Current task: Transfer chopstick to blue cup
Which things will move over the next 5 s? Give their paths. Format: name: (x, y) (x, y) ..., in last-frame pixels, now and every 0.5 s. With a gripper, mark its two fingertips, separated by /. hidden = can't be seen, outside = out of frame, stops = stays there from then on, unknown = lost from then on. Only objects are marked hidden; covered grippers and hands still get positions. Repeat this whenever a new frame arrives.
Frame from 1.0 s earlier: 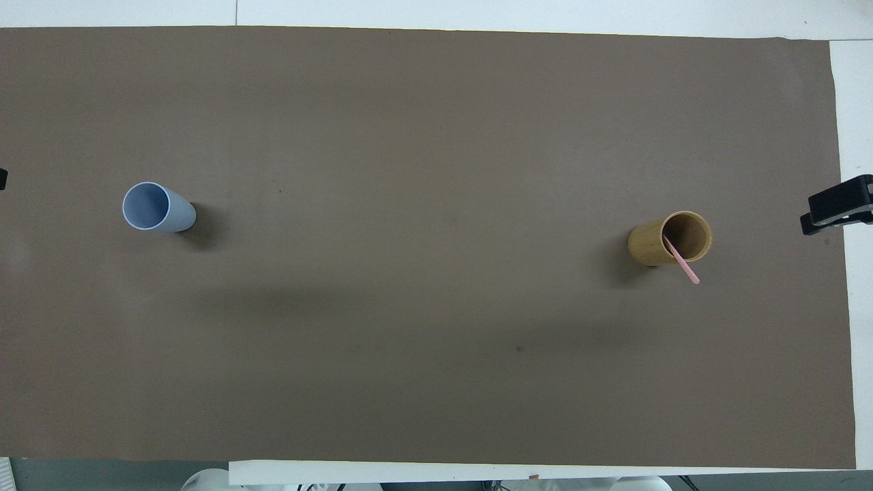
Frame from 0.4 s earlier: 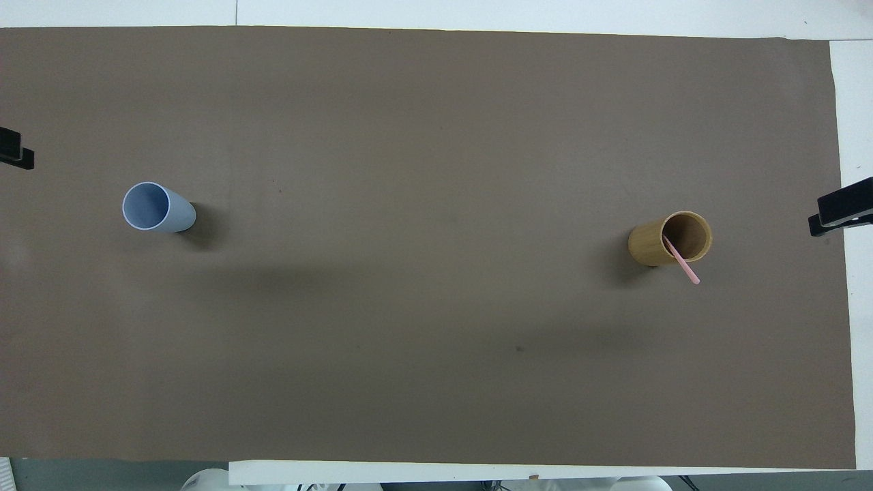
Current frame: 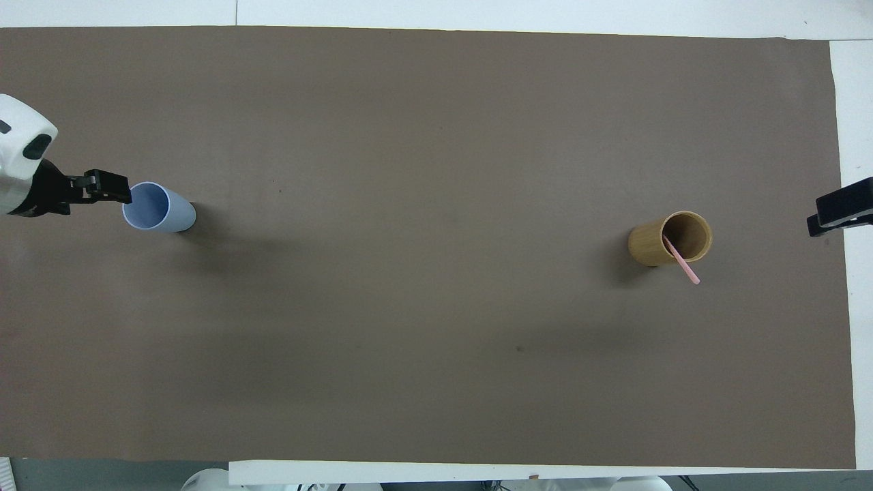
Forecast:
blue cup: (158, 207) (158, 207) (233, 199) (329, 222) (370, 240) stops
pink chopstick: (679, 259) (679, 259) (679, 259) (679, 259) (679, 259) (682, 259) (683, 259) (693, 257) (681, 255) (545, 266) (415, 283)
tan wooden cup: (670, 239) (670, 239) (670, 239) (670, 239) (670, 239) (670, 239) (670, 239) (657, 237) (652, 236) hidden (652, 236)
robot's left gripper: (121, 195)/(62, 206) (139, 218)/(111, 224) (161, 198)/(158, 198) (340, 242)/(337, 243) (365, 237)/(330, 247) (245, 175)/(179, 197) (42, 162)/outside (58, 185)/outside stops
robot's right gripper: outside/(816, 227) outside/(802, 238) (800, 240)/(734, 238) (731, 258)/(678, 256) (713, 267)/(668, 264) (702, 274)/(680, 272) (697, 276)/(681, 275) (698, 279)/(693, 279) (766, 278)/(760, 278) (624, 289)/(617, 289) (404, 314)/(398, 312)

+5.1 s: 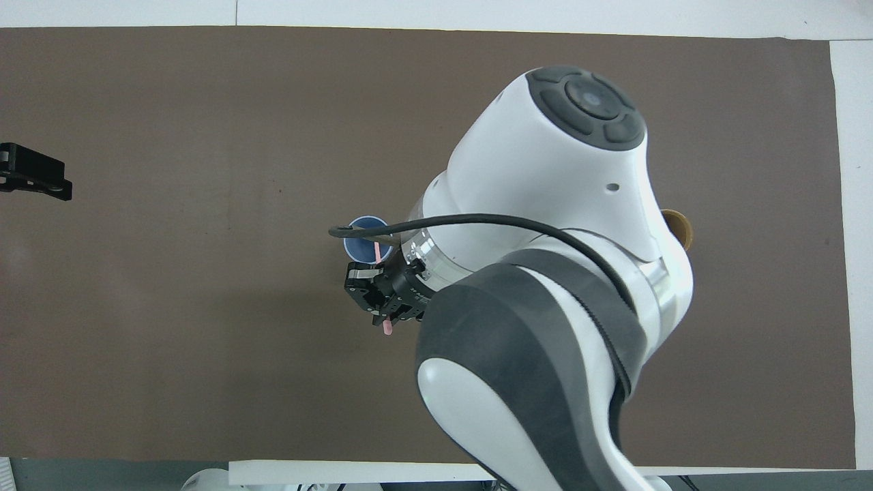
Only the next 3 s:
pink chopstick: (382, 288) (378, 290) (379, 281) hidden (346, 259) stops
robot's right gripper: (388, 317)/(382, 316) (382, 320)/(376, 318) (381, 305)/(376, 303) (402, 293)/(358, 276) (580, 189)/(517, 181) (816, 195)/(741, 190) outside/(846, 216)

